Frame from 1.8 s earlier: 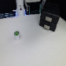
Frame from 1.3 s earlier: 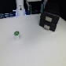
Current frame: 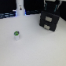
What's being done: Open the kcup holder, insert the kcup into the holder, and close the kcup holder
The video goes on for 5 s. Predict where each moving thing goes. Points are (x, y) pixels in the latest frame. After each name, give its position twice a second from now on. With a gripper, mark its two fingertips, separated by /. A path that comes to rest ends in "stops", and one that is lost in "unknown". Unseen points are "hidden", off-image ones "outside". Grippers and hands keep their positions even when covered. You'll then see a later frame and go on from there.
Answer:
black k-cup holder drawer with beige handle: (49, 17) (49, 17) (49, 17) (49, 17) (49, 18) (49, 19) (48, 22) (48, 23) (48, 24) stops
robot gripper with teal finger pads: (45, 10)/(55, 11) (45, 13)/(54, 15) (44, 17)/(53, 18) (44, 19)/(52, 21) (45, 20)/(52, 22) (44, 23)/(51, 25) (43, 27)/(51, 29) (42, 30)/(50, 33) (41, 32)/(50, 36) (40, 31)/(50, 35) (38, 28)/(47, 34)

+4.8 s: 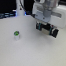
white k-cup with green lid: (17, 36) (17, 36) (17, 36) (17, 36) (17, 36) (17, 36) (17, 36) (17, 35) (18, 33) (22, 27) (29, 22)
robot gripper with teal finger pads: (39, 29)/(50, 34) (35, 26)/(43, 33) (31, 23)/(37, 31) (27, 21)/(30, 31) (23, 23)/(24, 33) (19, 26)/(18, 35) (17, 29)/(15, 38) (17, 31)/(15, 38) (17, 30)/(17, 35) (21, 25)/(21, 29) (27, 19)/(29, 22)

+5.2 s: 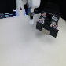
white k-cup with green lid: (31, 19) (40, 10) (45, 10) (49, 9) (50, 11) (49, 15) (49, 17) (49, 19) (48, 21) stops
robot gripper with teal finger pads: (29, 15)/(32, 19) (38, 7)/(42, 10) (43, 6)/(47, 9) (47, 6)/(52, 8) (48, 8)/(53, 10) (47, 12)/(52, 13) (46, 14)/(52, 15) (46, 17)/(52, 19) (46, 19)/(52, 21) (45, 18)/(54, 21) (44, 22)/(54, 26)

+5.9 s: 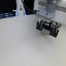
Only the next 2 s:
black k-cup holder drawer with beige handle: (48, 25) (48, 25) (48, 25) (48, 23) (49, 21)
robot gripper with teal finger pads: (41, 29)/(53, 35) (42, 32)/(53, 36) (42, 35)/(53, 37) (44, 33)/(53, 33) (45, 29)/(54, 29)

